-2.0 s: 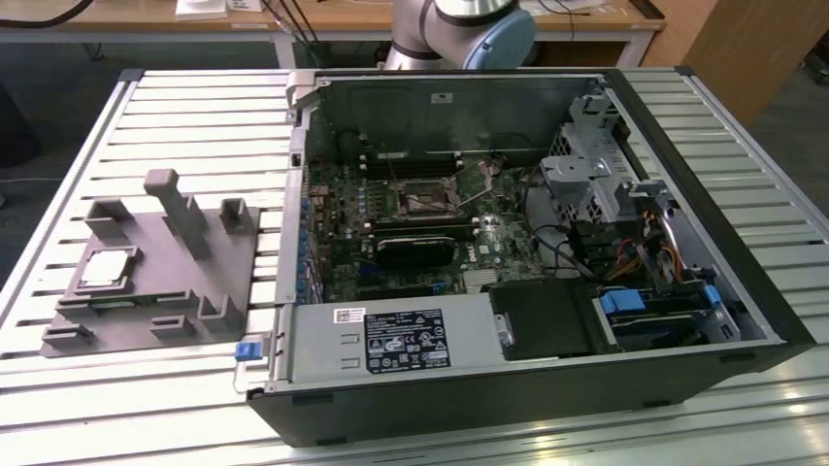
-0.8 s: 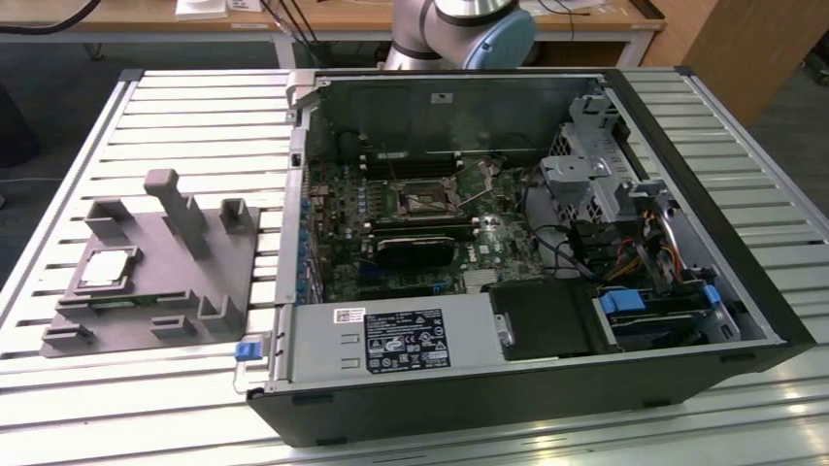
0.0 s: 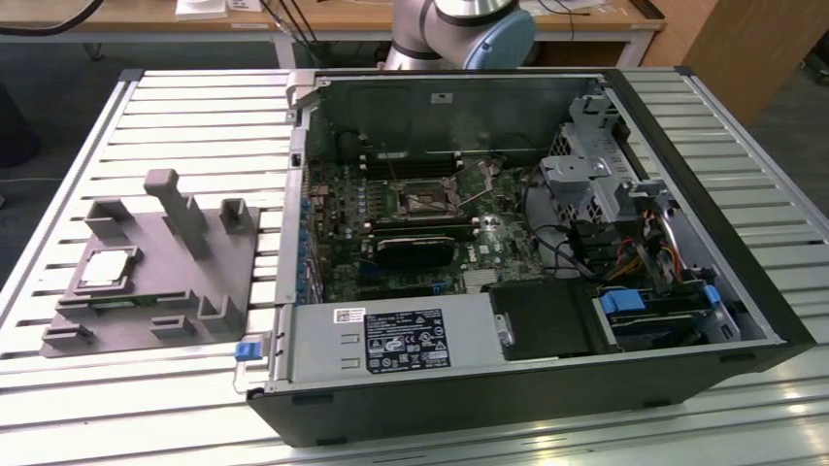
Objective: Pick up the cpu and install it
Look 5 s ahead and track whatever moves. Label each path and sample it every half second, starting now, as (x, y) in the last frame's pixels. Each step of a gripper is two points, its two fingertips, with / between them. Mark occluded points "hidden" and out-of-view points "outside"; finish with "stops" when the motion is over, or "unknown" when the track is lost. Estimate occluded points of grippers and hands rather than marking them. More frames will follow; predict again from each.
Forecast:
gripper: outside outside (0, 225)/outside (2, 227)/(1, 227) (4, 228)/(3, 228) (6, 230)/(6, 230) (8, 232)/(8, 232) (10, 233)/(9, 233) (12, 234)/(11, 234) (25, 244)/(24, 244) (26, 246)/(26, 246)

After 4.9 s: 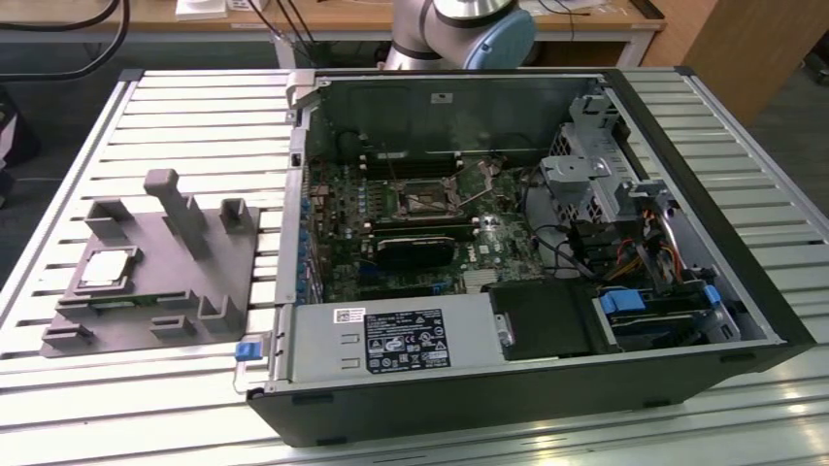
gripper: (26, 246)/(25, 246) (28, 247)/(27, 247) (36, 249)/(36, 249) (43, 251)/(42, 251) (45, 254)/(45, 254) (47, 256)/(47, 256) (56, 257)/(41, 258) (68, 258)/(32, 260) (77, 258)/(25, 262) (80, 261)/(28, 264) (82, 263)/(31, 266)

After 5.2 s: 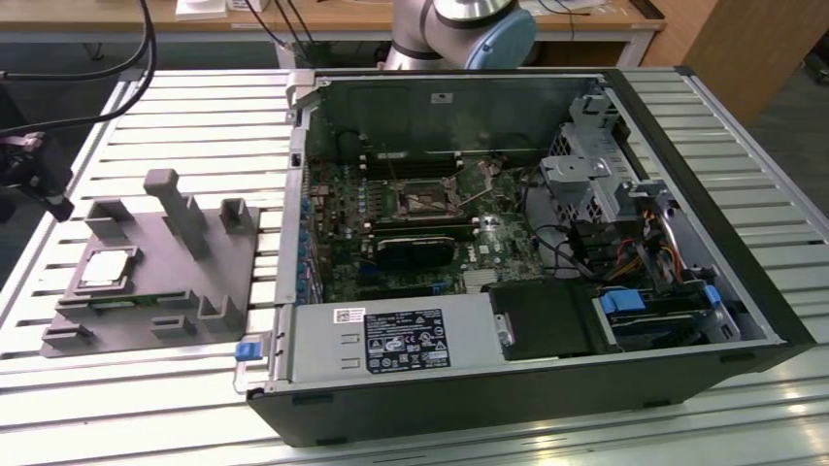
gripper: (83, 264)/(32, 267) (86, 265)/(32, 268) (90, 265)/(28, 269) (93, 267)/(31, 271) (96, 270)/(35, 274) (104, 274)/(44, 278) (112, 277)/(53, 281) (117, 280)/(58, 286) (120, 283)/(61, 288) (123, 286)/(65, 291) (127, 289)/(70, 294)

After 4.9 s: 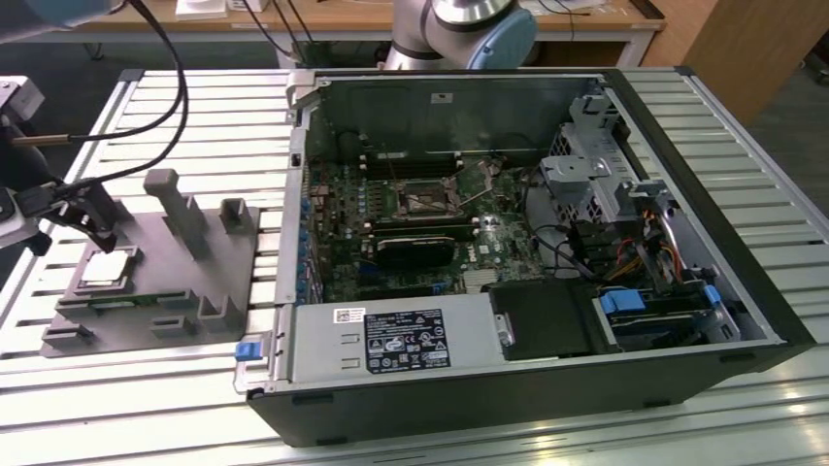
gripper: (127, 288)/(70, 294) (130, 291)/(73, 296) (135, 293)/(79, 298) (138, 294)/(83, 299) (141, 295)/(86, 301) (144, 299)/(89, 304) (146, 301)/(92, 306) (145, 303)/(98, 308) stops

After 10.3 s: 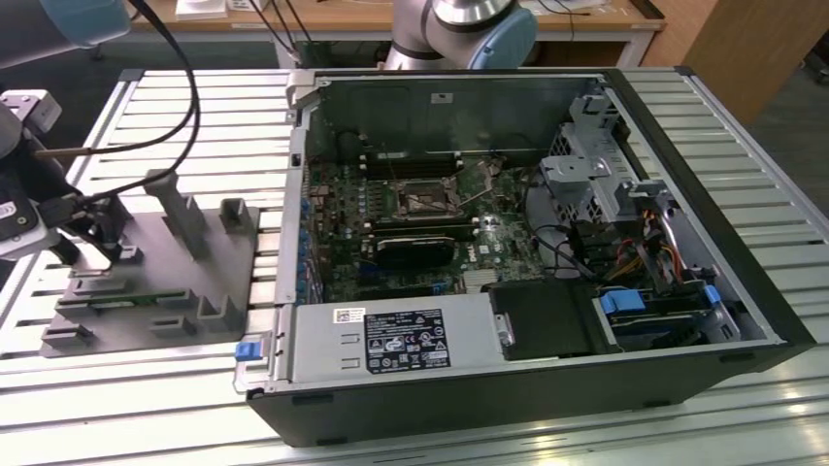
silver square CPU: (93, 256) (91, 254) (89, 252) (87, 250) (85, 249) (84, 247) stops

